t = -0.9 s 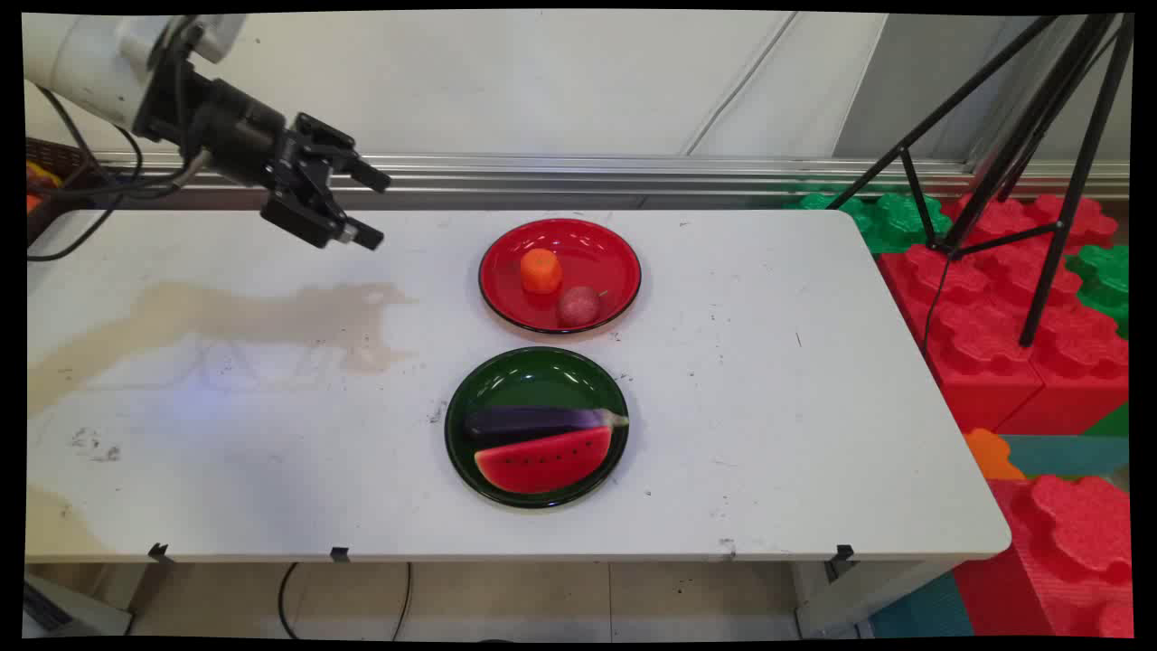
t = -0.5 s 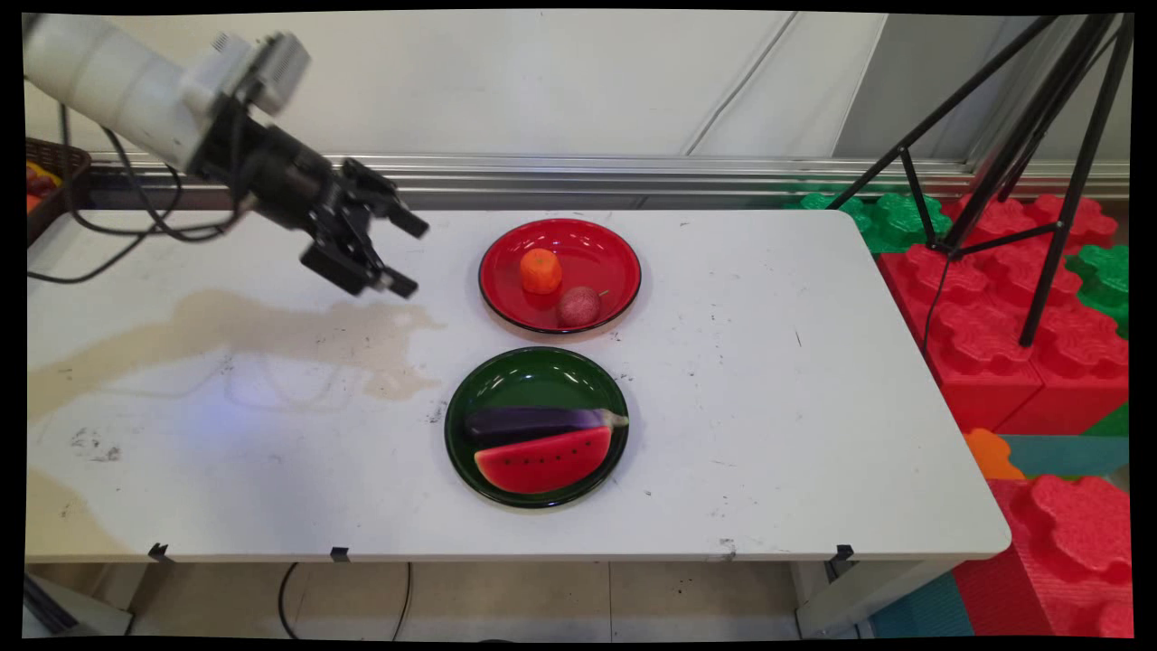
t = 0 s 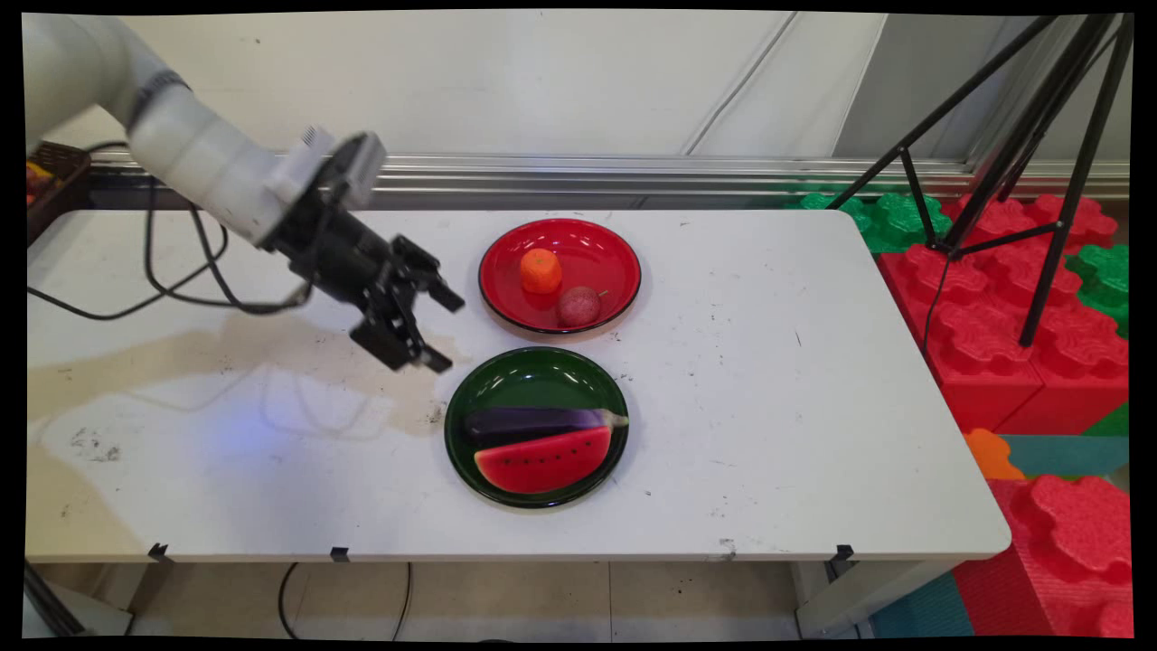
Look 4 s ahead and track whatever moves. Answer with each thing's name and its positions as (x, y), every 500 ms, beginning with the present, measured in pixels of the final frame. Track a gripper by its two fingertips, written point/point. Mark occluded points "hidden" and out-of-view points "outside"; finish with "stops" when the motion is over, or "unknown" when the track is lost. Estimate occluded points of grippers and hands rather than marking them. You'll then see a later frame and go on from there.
purple eggplant: (541, 423) (541, 423) (541, 423) (540, 422) (530, 402) (519, 382) (496, 366) (437, 361) (378, 357)
robot gripper: (448, 365)/(461, 306) (461, 392)/(475, 338) (473, 418)/(489, 371) (484, 442)/(502, 400) (473, 421)/(485, 382) (463, 400)/(469, 364) (440, 384)/(442, 350) (383, 380)/(385, 346) (326, 377)/(328, 342)

